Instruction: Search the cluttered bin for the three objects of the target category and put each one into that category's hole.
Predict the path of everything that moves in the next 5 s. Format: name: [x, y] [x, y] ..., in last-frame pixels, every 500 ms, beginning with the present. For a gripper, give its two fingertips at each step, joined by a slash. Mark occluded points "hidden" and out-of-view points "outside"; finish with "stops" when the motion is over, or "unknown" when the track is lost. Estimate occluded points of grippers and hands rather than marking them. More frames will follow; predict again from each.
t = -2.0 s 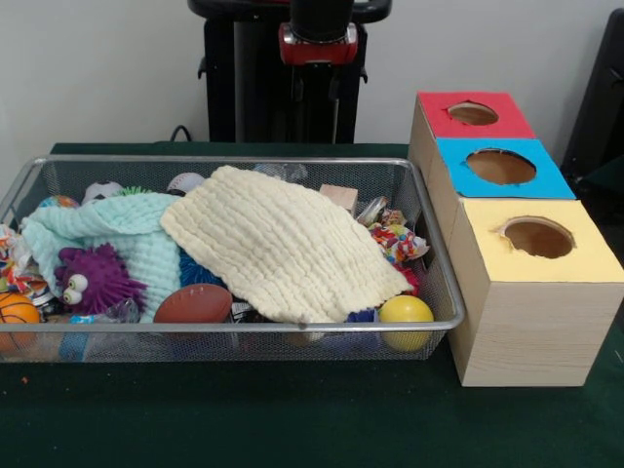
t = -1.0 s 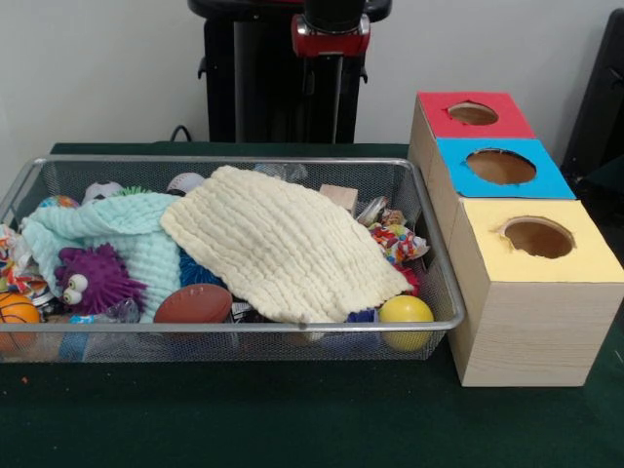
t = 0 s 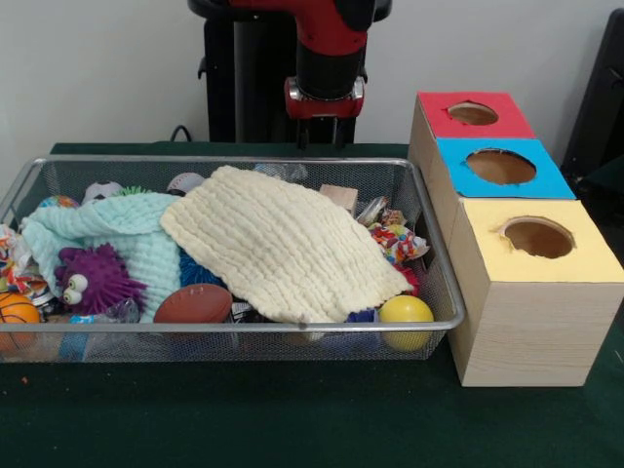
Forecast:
gripper: [332, 146]/[305, 147] [333, 167]/[305, 168] [338, 159]/[310, 160] [338, 148]/[308, 149] [336, 123]/[304, 122] [329, 104]/[296, 102] [325, 122]/[292, 120] [335, 163]/[302, 163] [339, 180]/[304, 180] [342, 195]/[306, 194] [344, 219]/[307, 219]

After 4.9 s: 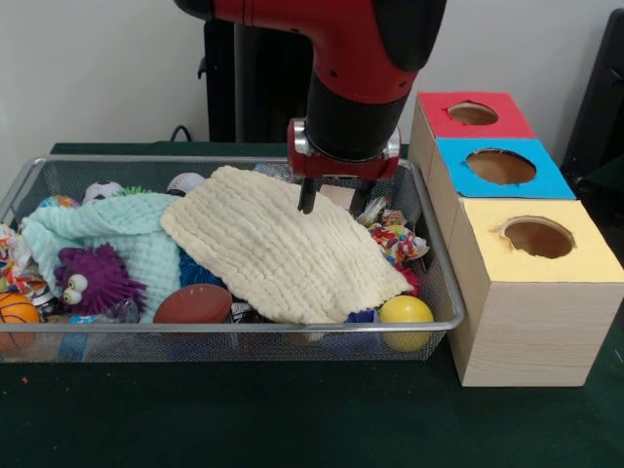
gripper: [344, 210]/[307, 210] [348, 230]/[310, 230] [358, 257]/[318, 258] [357, 237]/[316, 238] [333, 190]/[295, 190] [302, 165]/[267, 164] [311, 154]/[277, 153] [321, 125]/[288, 125] [329, 100]/[296, 99] [318, 91]/[286, 90] [310, 105]/[279, 105]

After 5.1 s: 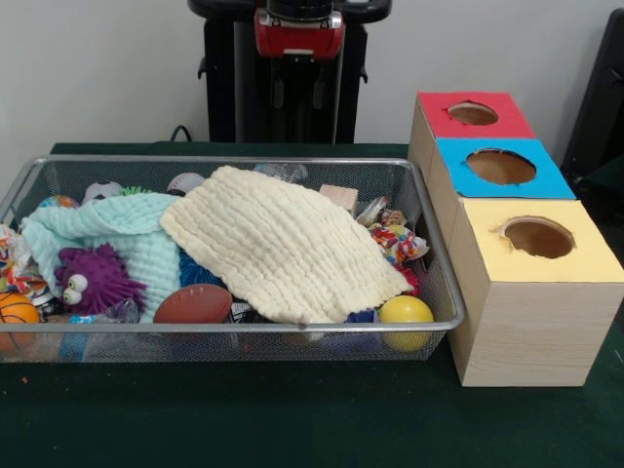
gripper: [311, 107]/[280, 107] [317, 107]/[288, 108] [325, 105]/[298, 106] [329, 107]/[304, 110] [327, 101]/[303, 105] [324, 100]/[301, 104] [322, 101]/[298, 104] [322, 101]/[297, 104] [318, 94]/[293, 97] [316, 100]/[291, 102] [315, 137]/[288, 139]

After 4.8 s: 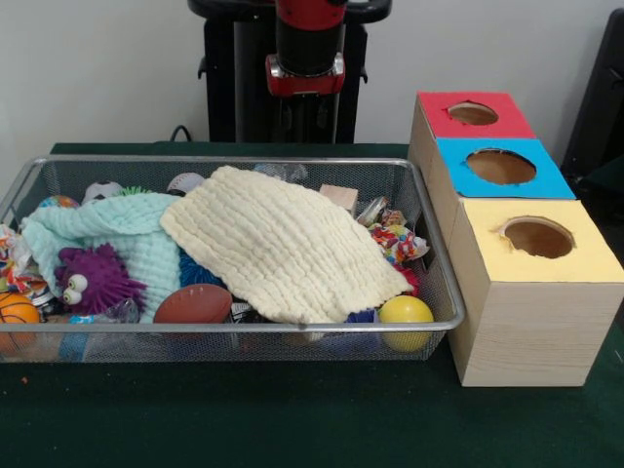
gripper: [315, 128]/[289, 130] [319, 156]/[291, 159] [321, 158]/[293, 160] [317, 152]/[289, 154] [299, 123]/[271, 125] [324, 95]/[298, 99] [330, 88]/[305, 92] [329, 87]/[303, 91] [333, 96]/[308, 101] [336, 109]/[312, 114] [326, 130]/[302, 135]

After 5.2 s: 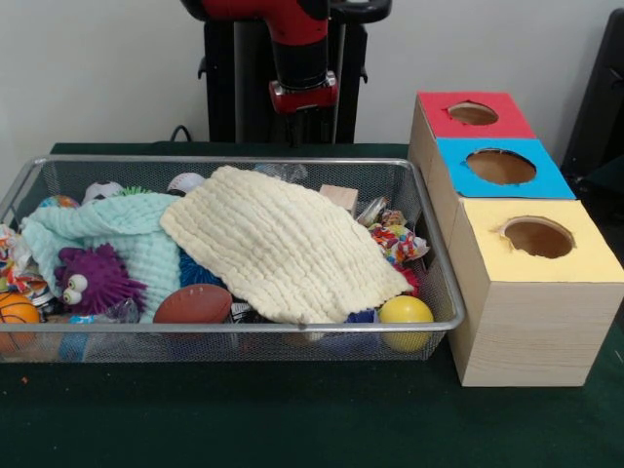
gripper: [321, 140]/[298, 145] [322, 140]/[299, 145] [321, 139]/[298, 145] [321, 138]/[298, 145] [321, 136]/[299, 144] [319, 135]/[297, 143] [316, 120]/[292, 125] [315, 103]/[290, 106] [315, 98]/[289, 101] [318, 101]/[292, 104] [319, 104]/[294, 108]

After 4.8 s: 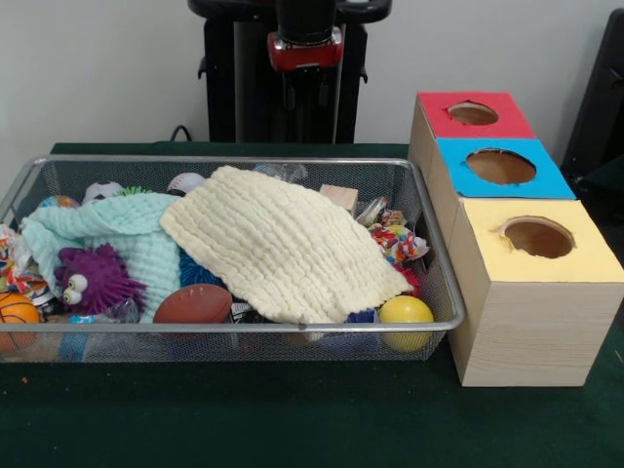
gripper: [319, 104]/[293, 107] [318, 105]/[293, 109] [315, 118]/[289, 122] [315, 133]/[290, 137] [318, 141]/[294, 146] [316, 152]/[292, 157] [306, 149]/[282, 154] stops

